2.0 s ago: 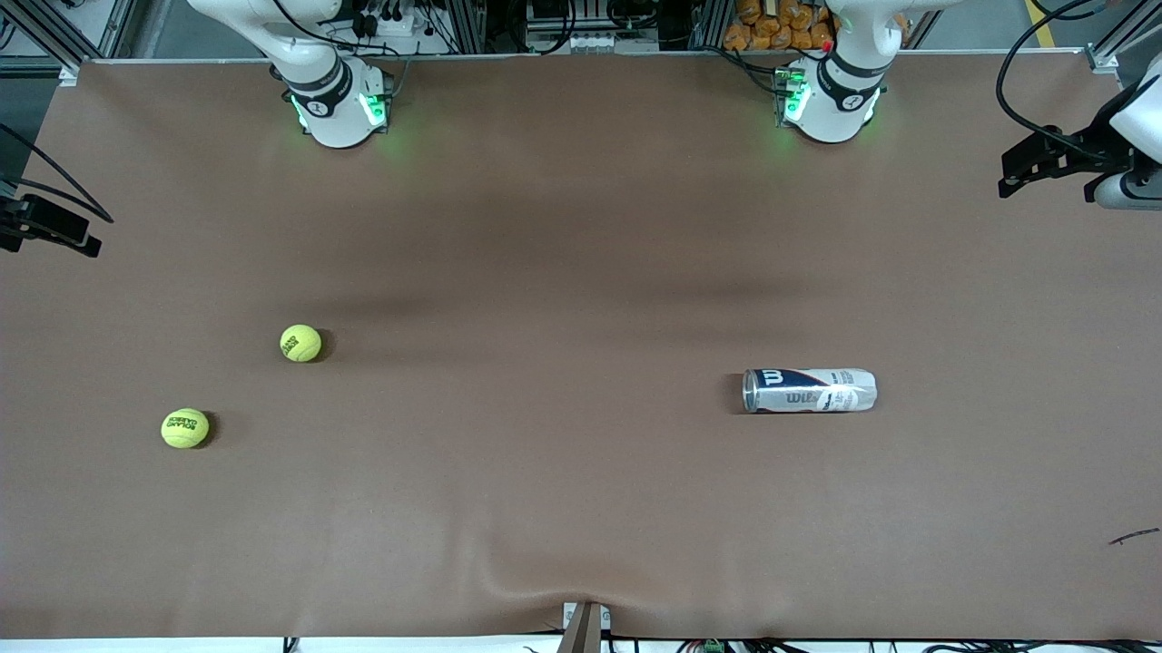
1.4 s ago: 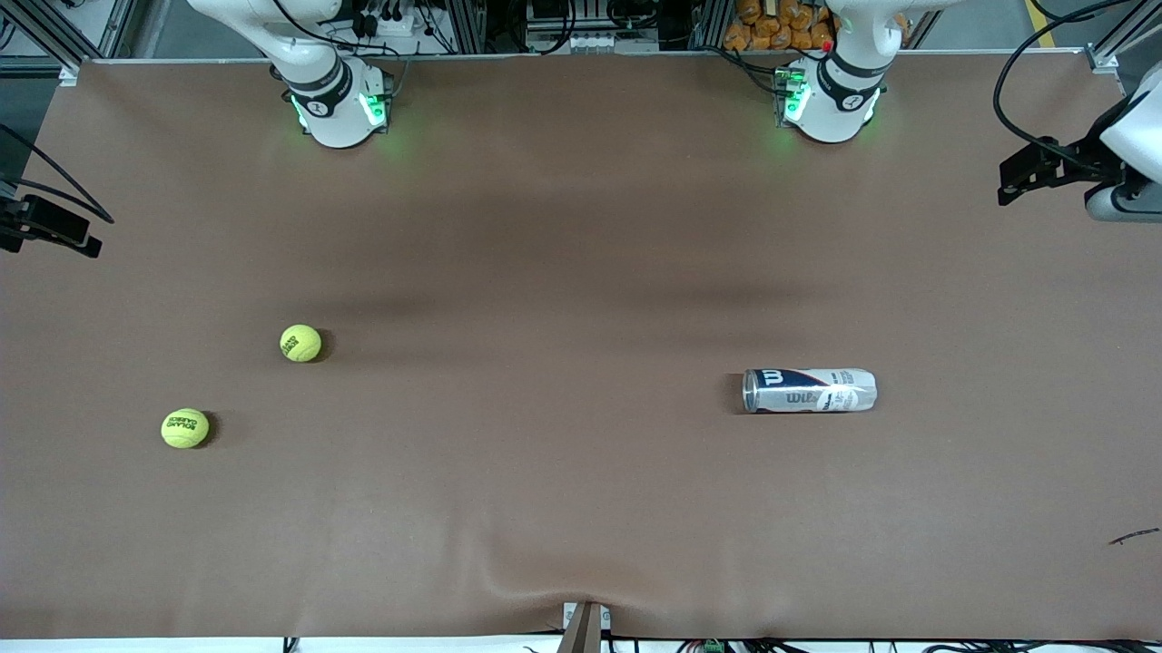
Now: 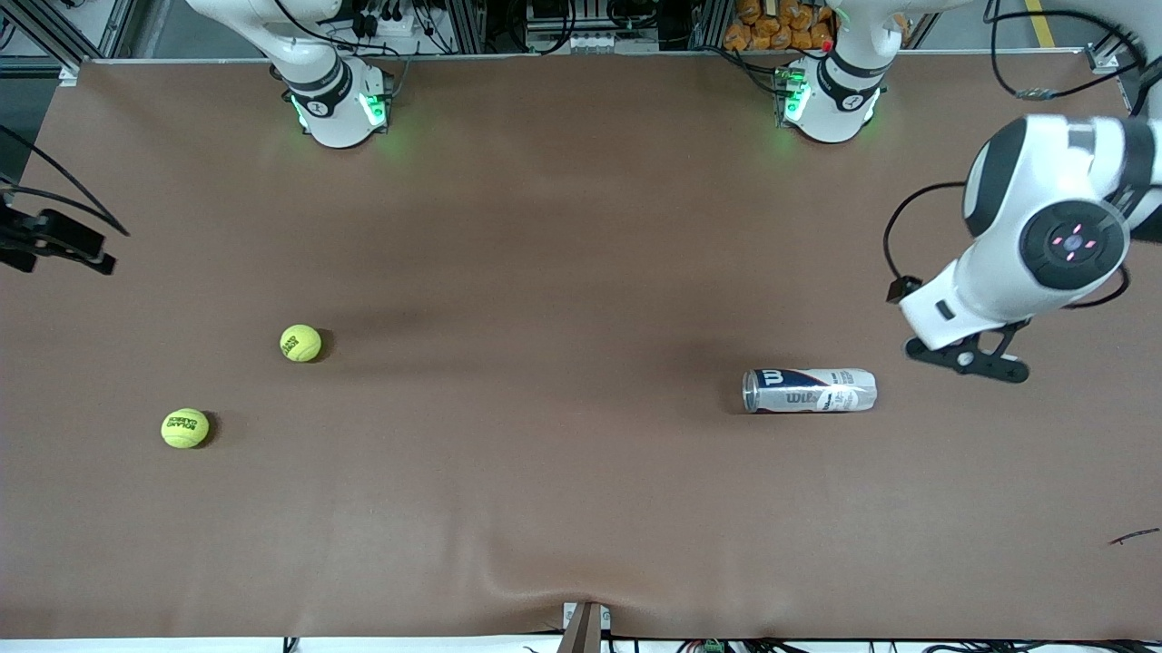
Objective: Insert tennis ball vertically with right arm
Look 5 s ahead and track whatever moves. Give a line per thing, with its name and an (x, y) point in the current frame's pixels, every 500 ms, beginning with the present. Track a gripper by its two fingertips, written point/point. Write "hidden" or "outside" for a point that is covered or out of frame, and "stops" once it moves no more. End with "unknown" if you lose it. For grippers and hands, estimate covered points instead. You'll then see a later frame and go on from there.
white and blue tennis ball can: (810, 390) (810, 390) (810, 390) (810, 390) (810, 390) (810, 390) (810, 390) (810, 390) (809, 390) (808, 390) (781, 393)
robot's left gripper: (907, 305)/(975, 320) (857, 324)/(917, 347) (847, 334)/(895, 370) (840, 342)/(876, 385) (836, 346)/(860, 394) (831, 354)/(849, 403) (822, 361)/(835, 409) (817, 365)/(828, 413) (818, 366)/(828, 413) (816, 369)/(825, 416) (817, 375)/(824, 414)
robot's right gripper: (36, 266)/(110, 268) (102, 298)/(170, 297) (113, 304)/(179, 303) (136, 318)/(198, 318) (131, 321)/(192, 323) (142, 327)/(201, 329) (175, 339)/(230, 338) (220, 342)/(270, 339) (252, 347)/(301, 335) (264, 349)/(310, 334) (272, 350)/(316, 335)

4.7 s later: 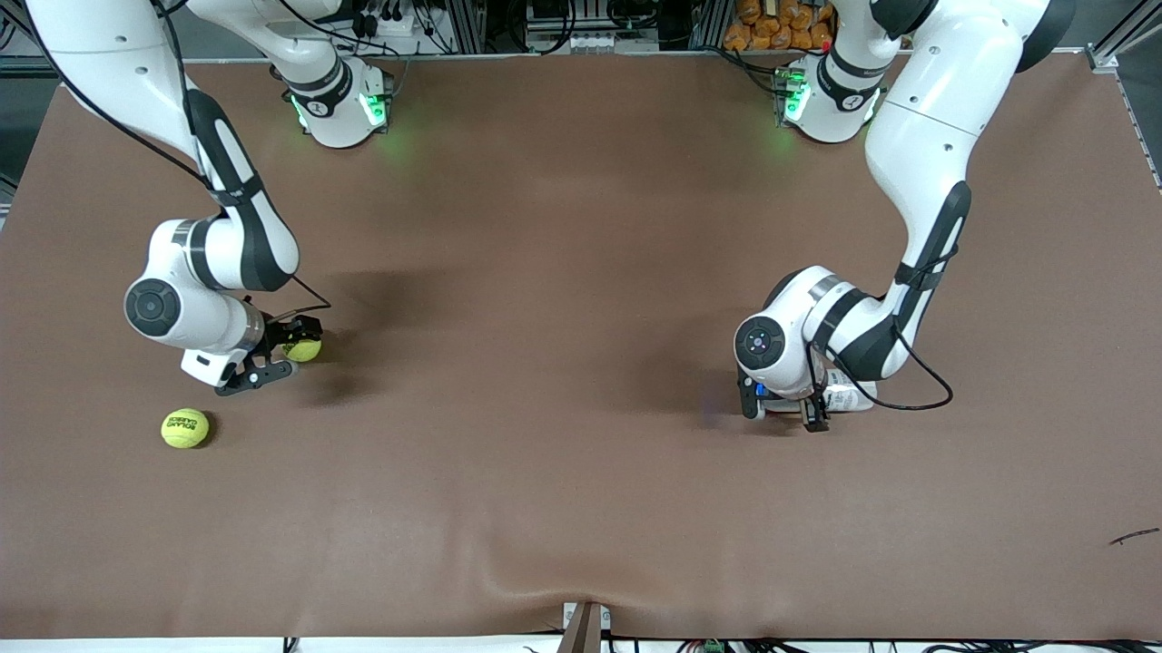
yellow tennis ball: (301, 343) (301, 342) (300, 341) (292, 344) (262, 354) (232, 364) (294, 369) (383, 374) (475, 370) (521, 360) (533, 365)
white and blue tennis ball can: (808, 390) (770, 395) (731, 399) (683, 401) (603, 392) (535, 385) (539, 380) stops
robot's left gripper: (817, 370)/(825, 416) (817, 376)/(824, 414) (774, 382)/(779, 420) (674, 390)/(686, 428) (550, 380)/(575, 415) (523, 377)/(547, 412) (522, 374)/(545, 410) (528, 372)/(550, 407) stops
robot's right gripper: (268, 350)/(313, 335) (272, 350)/(317, 335) (271, 355)/(314, 338) (281, 349)/(317, 336) (275, 352)/(306, 342) (218, 375)/(253, 366) (245, 374)/(283, 371) (376, 381)/(414, 386) (466, 380)/(502, 390) (512, 355)/(547, 367) (519, 366)/(553, 379)

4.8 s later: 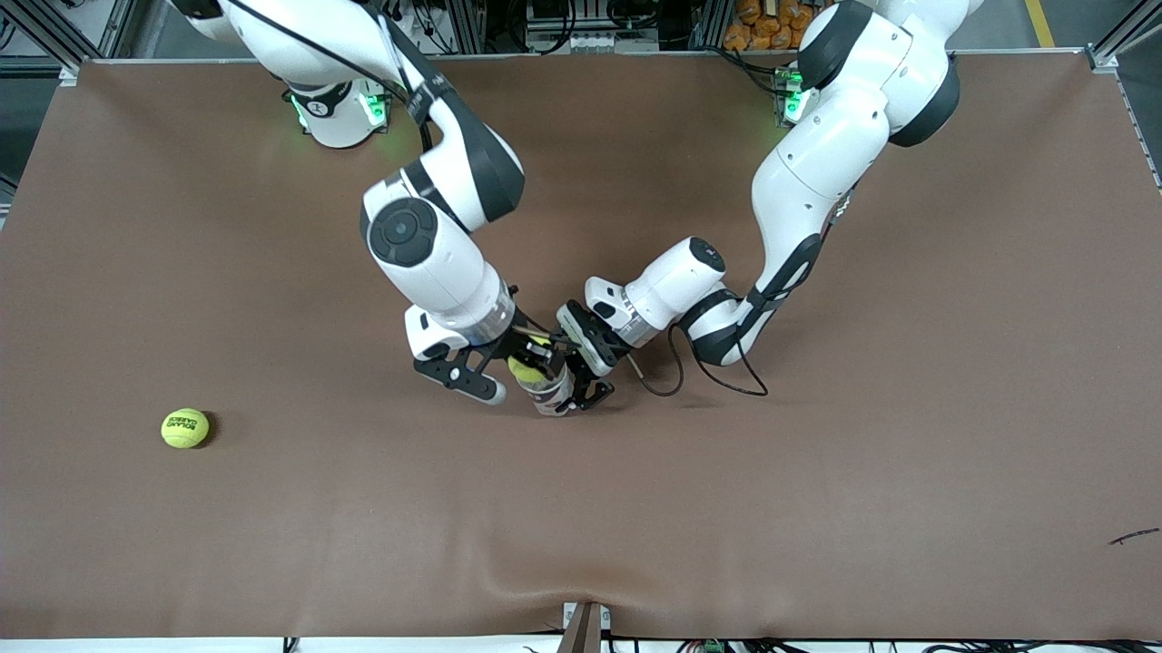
yellow tennis ball: (530, 361) (537, 371) (545, 383) (548, 386) (548, 386) (548, 386) (548, 386) (548, 386) (548, 386) (548, 386) hidden
yellow tennis ball: (185, 428) (185, 428) (185, 428) (185, 428) (185, 428) (185, 428) (185, 428) (185, 428) (185, 428) (186, 428) (224, 422)
robot's right gripper: (517, 361)/(551, 374) (513, 363)/(559, 380) (504, 371)/(553, 391) (297, 410)/(350, 425) (168, 422)/(223, 425) (128, 428)/(180, 413) (158, 430)/(207, 419) (142, 433)/(192, 422) (152, 439)/(201, 427) (170, 432)/(208, 422) (176, 437)/(211, 426)

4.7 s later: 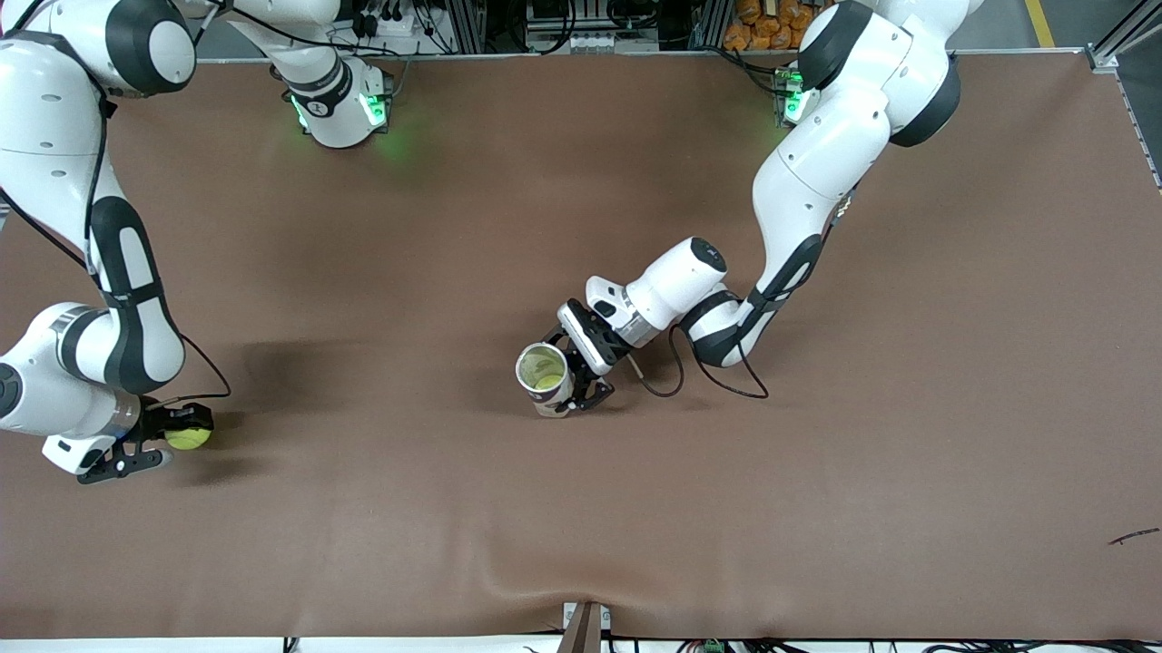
yellow tennis ball: (187, 428) (255, 417) (324, 406) (392, 395) (460, 383) (528, 372) (544, 370) (546, 372) stops
robot's right gripper: (172, 434)/(206, 425) (191, 428)/(229, 419) (306, 405)/(344, 403) (432, 379)/(468, 389) (521, 360)/(554, 376) (525, 351)/(567, 371) (504, 362)/(550, 386) (494, 346)/(544, 365) (438, 374)/(488, 393) (287, 371)/(346, 378) (143, 317)/(205, 312)

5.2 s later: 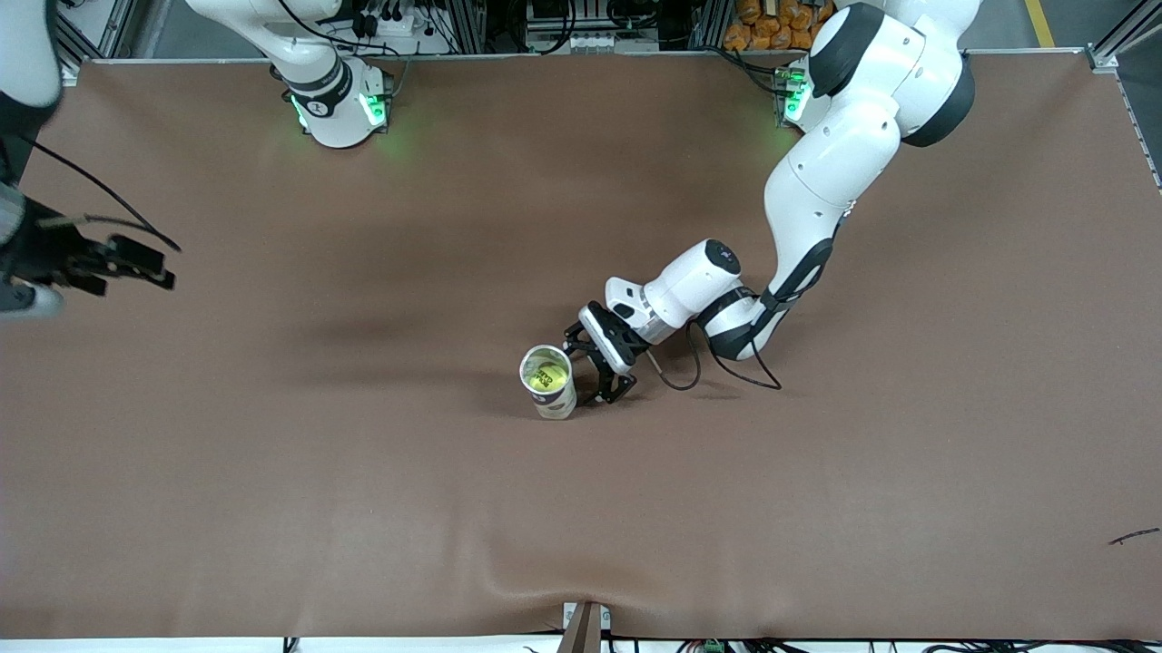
robot's left gripper: (558, 362)/(584, 402) (599, 365)/(627, 404) (637, 396)/(671, 432) (663, 445)/(706, 476) (714, 462)/(766, 486) (767, 421)/(826, 435) (841, 374)/(909, 383) (937, 330)/(1011, 327) (995, 278)/(1071, 269) (1020, 222)/(1095, 217) (982, 198)/(1056, 197)
robot's right gripper: (107, 288)/(170, 282) (57, 241)/(123, 235) (50, 215)/(118, 213) (34, 214)/(106, 212) (47, 217)/(121, 214) (41, 216)/(115, 213) (33, 215)/(109, 212) (30, 217)/(105, 215) stops

